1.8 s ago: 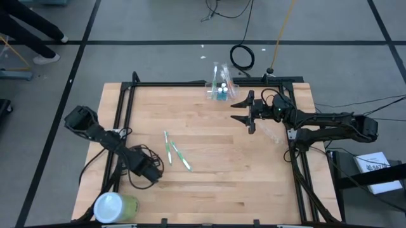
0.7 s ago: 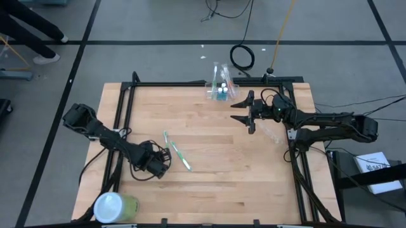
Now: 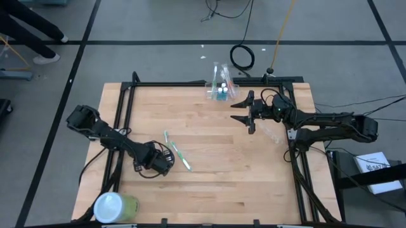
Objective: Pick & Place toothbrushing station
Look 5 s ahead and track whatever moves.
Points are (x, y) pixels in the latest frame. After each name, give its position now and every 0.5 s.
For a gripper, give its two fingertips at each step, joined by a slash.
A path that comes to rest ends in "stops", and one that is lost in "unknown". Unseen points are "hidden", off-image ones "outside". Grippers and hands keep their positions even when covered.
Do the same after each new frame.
light teal toothbrush: hidden (159, 150) (174, 129) (196, 115) (205, 112) (206, 111) (206, 111) (210, 87) (217, 73) (216, 78) (214, 82)
robot's left gripper: (156, 162)/(161, 161) (161, 157)/(162, 157) (174, 135)/(175, 135) (195, 116)/(195, 117) (203, 114)/(204, 115) (203, 114)/(204, 115) (203, 111)/(205, 116) (195, 105)/(200, 119) (190, 106)/(195, 119) (188, 103)/(194, 115) (187, 102)/(193, 114)
robot's right gripper: (231, 115)/(231, 106) (231, 115)/(231, 106) (230, 114)/(231, 105) (222, 111)/(222, 102) (212, 109)/(211, 99) (210, 106)/(210, 101) (210, 104)/(210, 103) (211, 83)/(211, 82) (219, 63)/(219, 62) (213, 72)/(214, 72) (211, 77)/(211, 76)

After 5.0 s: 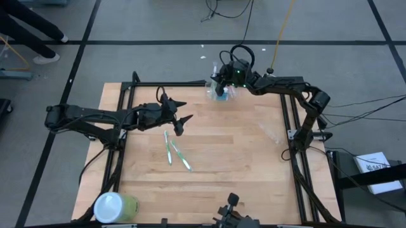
robot's left gripper: (187, 102)/(193, 114) (187, 103)/(193, 114) (187, 103)/(193, 114) (182, 113)/(187, 124) (166, 123)/(175, 129) (159, 132)/(170, 134) (161, 133)/(168, 134) (163, 134)/(167, 134) (161, 139)/(168, 140) (155, 150)/(164, 151) (160, 150)/(164, 150)
robot's right gripper: (211, 77)/(211, 76) (209, 81)/(210, 78) (211, 67)/(217, 61) (207, 85)/(211, 77) (214, 109)/(214, 100) (220, 110)/(221, 101) (222, 112)/(224, 104) stops

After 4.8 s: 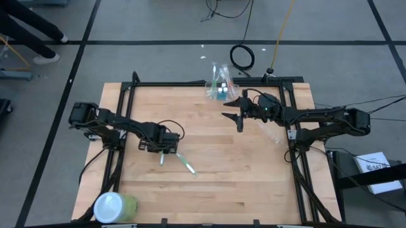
green and white toothbrush: (164, 149) (165, 145) (165, 140) (184, 121) (191, 117) (195, 116) (198, 116) (199, 117) (199, 116) (199, 116) (203, 107)
robot's left gripper: (157, 151)/(163, 152) (163, 149)/(164, 149) (164, 142)/(164, 142) (181, 124)/(182, 124) (197, 114)/(197, 115) (198, 115)/(198, 115) (200, 115)/(200, 115) (201, 116)/(202, 116) (201, 116)/(201, 117) (201, 116)/(201, 117) (198, 110)/(202, 121)
robot's right gripper: (222, 113)/(224, 105) (222, 113)/(224, 105) (222, 113)/(224, 105) (219, 112)/(221, 104) (211, 111)/(212, 102) (205, 110)/(206, 100) (205, 109)/(205, 100) (205, 109)/(205, 102) (205, 108)/(205, 104) (205, 108)/(205, 107) (204, 100)/(205, 99)

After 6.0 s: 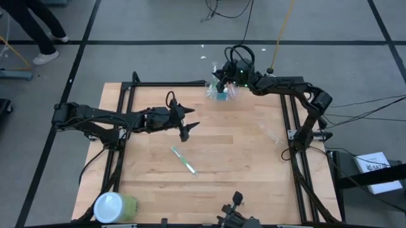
green and white toothbrush: (184, 161) (184, 161) (184, 161) (184, 161) (184, 161) (184, 161) (184, 161) (188, 156) (189, 155) (191, 153) (193, 148)
robot's left gripper: (195, 110)/(200, 122) (195, 109)/(199, 121) (195, 109)/(199, 121) (194, 110)/(199, 121) (192, 120)/(195, 131) (171, 146)/(177, 153) (175, 154)/(182, 157) (196, 138)/(199, 145) (185, 151)/(192, 155) (189, 153)/(196, 156) (189, 153)/(192, 154)
robot's right gripper: (213, 73)/(213, 72) (212, 77)/(212, 76) (211, 76)/(214, 73) (210, 74)/(214, 69) (210, 82)/(213, 76) (213, 96)/(215, 90) (213, 98)/(215, 92) stops

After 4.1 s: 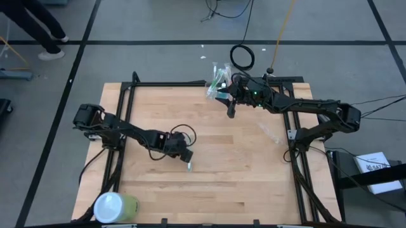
green and white toothbrush: (189, 155) (191, 152) (194, 146) (196, 137) (198, 128) (200, 117) (201, 111) (202, 111) (203, 110) (205, 104) (209, 94)
robot's left gripper: (183, 152)/(190, 155) (189, 153)/(195, 156) (190, 153)/(192, 154) (194, 144)/(194, 144) (196, 121)/(197, 121) (198, 113)/(198, 113) (198, 113)/(198, 113) (198, 113)/(198, 113) (199, 114)/(200, 116) (188, 110)/(190, 120) (184, 108)/(188, 118)
robot's right gripper: (216, 98)/(218, 91) (216, 98)/(218, 91) (216, 98)/(218, 91) (218, 99)/(220, 92) (221, 100)/(224, 94) (216, 109)/(218, 101) (207, 108)/(208, 98) (207, 105)/(208, 100) (208, 103)/(208, 102) (209, 91)/(209, 90) (217, 68)/(218, 67)

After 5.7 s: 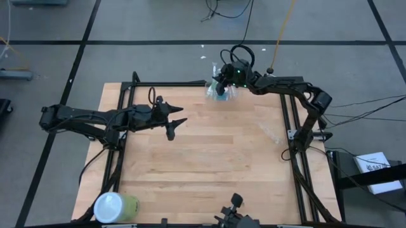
robot's left gripper: (184, 108)/(187, 118) (184, 108)/(187, 117) (179, 108)/(182, 118) (152, 105)/(156, 114) (154, 111)/(157, 120) (155, 115)/(158, 123) stops
robot's right gripper: (213, 78)/(214, 78) (214, 79)/(216, 77) (216, 76)/(221, 70) (249, 85)/(254, 76) (278, 101)/(281, 93) (264, 108)/(267, 101) (256, 127)/(255, 119) (252, 128)/(255, 119) stops

